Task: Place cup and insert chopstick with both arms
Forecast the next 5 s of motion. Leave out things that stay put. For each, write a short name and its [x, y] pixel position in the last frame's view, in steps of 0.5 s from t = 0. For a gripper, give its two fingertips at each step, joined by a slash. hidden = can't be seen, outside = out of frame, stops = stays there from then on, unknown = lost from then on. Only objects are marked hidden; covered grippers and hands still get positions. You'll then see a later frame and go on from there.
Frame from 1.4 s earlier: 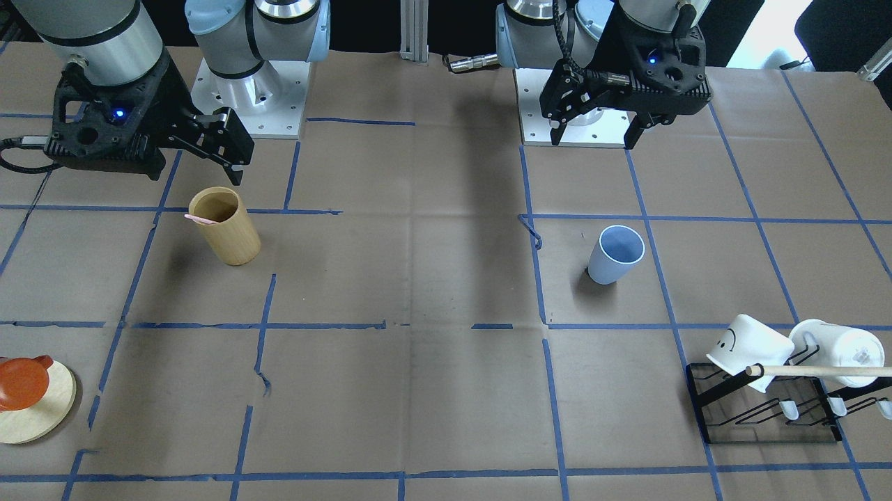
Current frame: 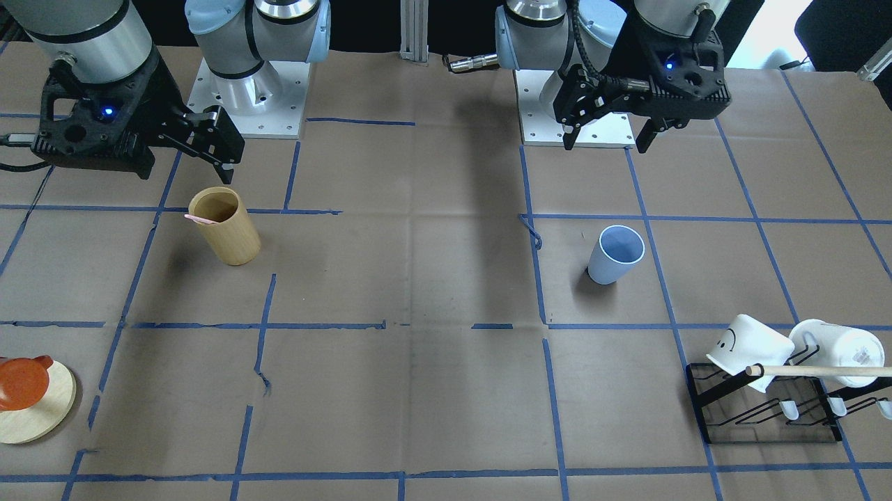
light blue cup: [615, 255] [615, 255] [615, 255] [610, 256] [595, 259] [581, 262] [518, 280] [420, 308] [408, 311] stops
pink chopstick: [217, 227] [217, 227] [217, 227] [217, 227] [217, 227] [217, 227] [205, 215] [184, 194] [181, 178] [181, 161] [195, 166]
robot's left gripper: [635, 150]/[570, 148] [647, 186]/[588, 182] [639, 226]/[588, 224] [623, 242]/[580, 240] [605, 248]/[592, 247] [587, 250]/[585, 250] [499, 261]/[497, 261] [393, 299]/[390, 299] [383, 304]/[381, 304] [394, 301]/[388, 302] [424, 286]/[376, 295]
robot's right gripper: [231, 182]/[158, 178] [195, 188]/[121, 186] [175, 188]/[105, 185] [205, 195]/[142, 193] [223, 215]/[164, 215] [214, 221]/[186, 220] [193, 220]/[189, 220] [154, 187]/[149, 187] [126, 142]/[121, 142] [143, 147]/[138, 147] [165, 162]/[160, 162]

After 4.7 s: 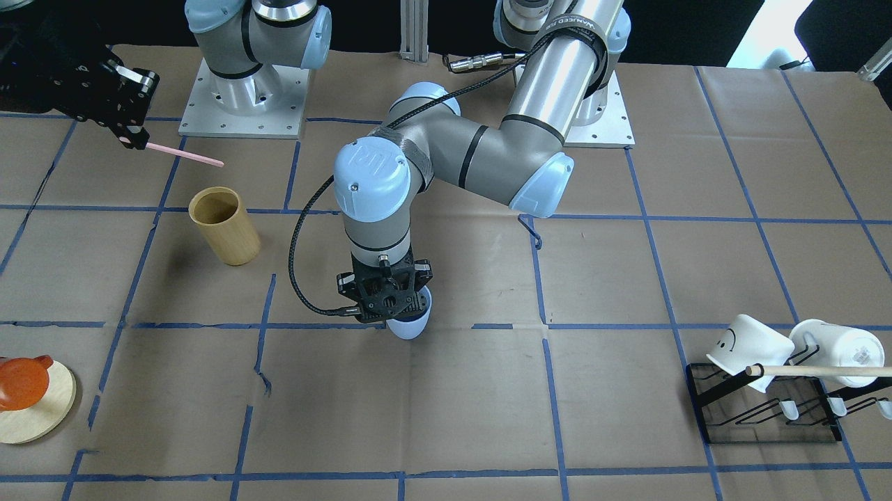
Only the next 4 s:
pink chopstick: [181, 153] [209, 178] [236, 204] hidden hidden hidden hidden hidden [401, 321]
robot's left gripper: [404, 297]/[382, 301] [459, 267]/[400, 278] [559, 199]/[494, 195] [600, 153]/[534, 142] [605, 155]/[540, 144] [625, 151]/[558, 150] stops
robot's right gripper: [154, 153]/[150, 153] [178, 170]/[173, 170] [220, 205]/[215, 205] [321, 271]/[316, 270] [398, 307]/[393, 306] [401, 315]/[397, 314] [402, 321]/[398, 320] [414, 328]/[367, 320] [336, 261]/[261, 253]

